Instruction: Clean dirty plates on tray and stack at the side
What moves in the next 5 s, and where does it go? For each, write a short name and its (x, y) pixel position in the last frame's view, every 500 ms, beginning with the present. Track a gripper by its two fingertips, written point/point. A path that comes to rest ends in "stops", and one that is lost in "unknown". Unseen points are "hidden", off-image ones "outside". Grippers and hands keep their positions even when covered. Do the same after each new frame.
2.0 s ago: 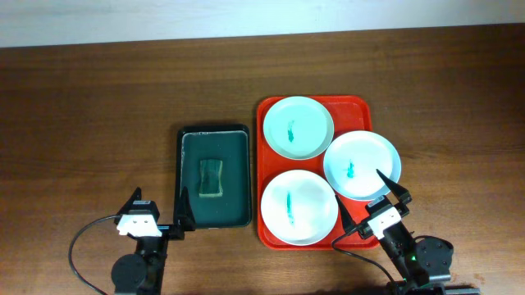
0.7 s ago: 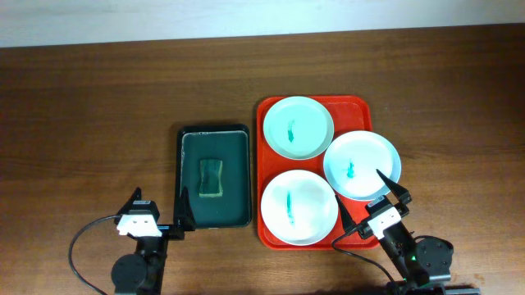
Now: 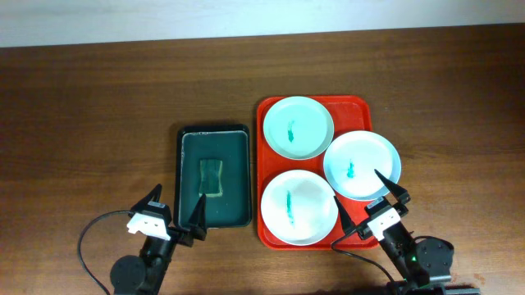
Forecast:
green and yellow sponge: (211, 178) (211, 178) (211, 178) (211, 178) (218, 178) (218, 182) (215, 182) (214, 183) (218, 184) (221, 184) (225, 190)
robot's left gripper: (159, 187)/(200, 194) (145, 157)/(190, 158) (183, 165)/(221, 162) (211, 194)/(215, 194) (200, 172)/(231, 168) (217, 169)/(217, 169) (206, 169)/(228, 167) (198, 166)/(230, 164) (217, 198)/(217, 198) (207, 176)/(232, 174) (226, 190)/(226, 190)
robot's right gripper: (337, 197)/(374, 172) (344, 194)/(383, 172) (335, 174)/(369, 163) (335, 184)/(360, 180) (336, 183)/(360, 179) (336, 183)/(360, 179) (336, 183)/(360, 179) (335, 183)/(360, 180) (336, 189)/(360, 186) (349, 195)/(372, 196) (347, 205)/(363, 208)

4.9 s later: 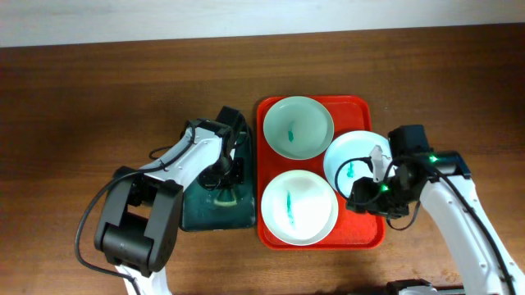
green and yellow sponge: (225, 193) (225, 178) (235, 169) (280, 183) (290, 195) (285, 194) (277, 191) (270, 192) (262, 193) (219, 183) (210, 180)
white plate: (299, 207) (299, 207) (298, 206) (296, 199) (295, 197) (296, 196) (297, 195) (296, 195) (295, 195) (295, 195) (301, 200)
robot's left gripper: (228, 188)/(228, 188) (227, 170)/(227, 170) (229, 156)/(229, 156) (283, 171)/(283, 171) (304, 193)/(304, 193) (269, 188)/(269, 188) (310, 192)/(310, 192) (285, 205)/(285, 205) (256, 185)/(256, 185) (210, 165)/(210, 165) (193, 166)/(225, 162)
robot's right gripper: (347, 206)/(365, 209) (339, 208)/(350, 208) (330, 203)/(331, 203) (331, 202)/(331, 202) (331, 202)/(331, 202) (331, 202)/(332, 202) (332, 202)/(332, 202) (331, 202)/(332, 202) (331, 203)/(331, 203) (331, 203)/(332, 203) (335, 209)/(335, 209)

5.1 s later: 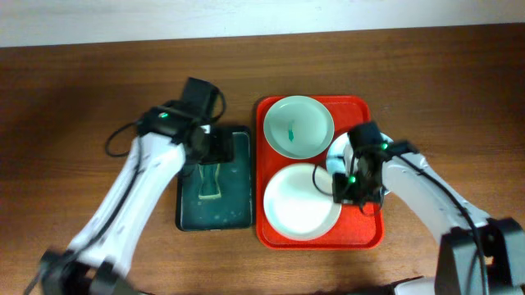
white plate: (302, 202) (248, 157) (216, 150) (213, 152) (214, 152) (214, 152) (217, 152) (236, 153) (383, 139) (447, 152) (438, 165)
robot's left gripper: (185, 158)/(226, 152) (114, 164)/(159, 143) stops
robot's right gripper: (338, 201)/(339, 201) (285, 148)/(285, 148) (253, 139)/(253, 139) (249, 144)/(250, 144) (251, 143)/(251, 143) (251, 143)/(251, 143) (250, 142)/(250, 142) (263, 152)/(263, 152) (432, 136)/(432, 136) (472, 191)/(472, 192) (440, 154)/(457, 169)

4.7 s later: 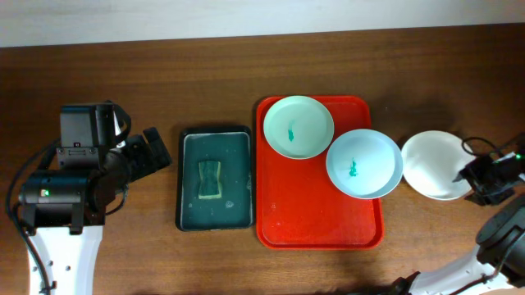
light blue plate: (365, 163) (365, 163) (364, 164) (349, 169) (322, 185) (312, 197) stops
robot's left gripper: (113, 165)/(159, 144) (113, 165)/(159, 144) (113, 165)/(159, 144) (113, 165)/(159, 144) (113, 165)/(159, 144) (139, 163)/(178, 147) (207, 194)/(217, 193) (203, 191)/(221, 190) (209, 176)/(209, 176) (196, 178)/(219, 177) (211, 187)/(211, 187)
robot's right gripper: (456, 182)/(467, 197) (409, 147)/(434, 157) (395, 158)/(411, 160) (397, 177)/(397, 177) (346, 197)/(346, 197) (357, 190)/(368, 192) (350, 179)/(360, 181) (350, 179)/(360, 181) stops

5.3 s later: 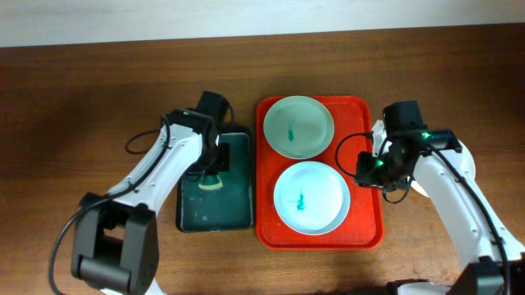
green and yellow sponge: (210, 178) (224, 161) (286, 168) (299, 192) (287, 188) (311, 190) (283, 184) (281, 174) (295, 173) (288, 169) (260, 166)
light blue plate: (312, 197) (312, 197) (308, 188) (308, 188) (307, 185) stops
pale green plate: (299, 127) (299, 127) (298, 120) (298, 118) (298, 117) stops
robot's left gripper: (211, 171)/(211, 171) (226, 152)/(226, 152) (293, 157)/(293, 157) (311, 189)/(311, 189) (283, 174)/(283, 174) (328, 191)/(328, 191) (280, 178)/(280, 178) (285, 165)/(285, 165) (319, 179)/(319, 179) (287, 166)/(287, 166) (265, 150)/(265, 150)
robot's right gripper: (355, 180)/(366, 182) (343, 190)/(354, 191) (343, 190)/(343, 190) stops

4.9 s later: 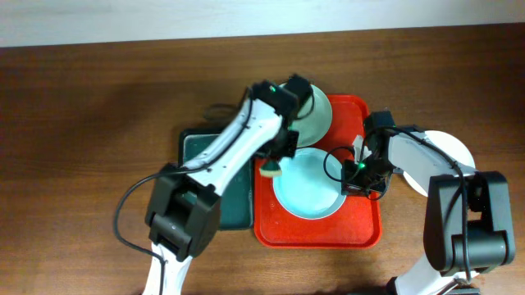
green and yellow sponge: (271, 166) (217, 166) (217, 172) (216, 178) (216, 182) hidden (216, 182) stops
light blue plate: (310, 184) (310, 184) (279, 174) (249, 164) (226, 156) (221, 151) (222, 146) (222, 145) (223, 150) (316, 111) (429, 156)
robot's left gripper: (273, 158)/(273, 158) (217, 156)/(217, 156) (191, 171)/(229, 169) (120, 162)/(165, 143) (118, 172)/(164, 152) stops
robot's right gripper: (345, 193)/(345, 193) (345, 194)/(345, 194) (346, 195)/(346, 195) (312, 147)/(312, 147) (266, 145)/(266, 144) (262, 145)/(262, 145) (263, 142)/(263, 142) (263, 142)/(264, 142) (263, 146)/(263, 146) (364, 128)/(364, 128) (495, 188)/(495, 189)

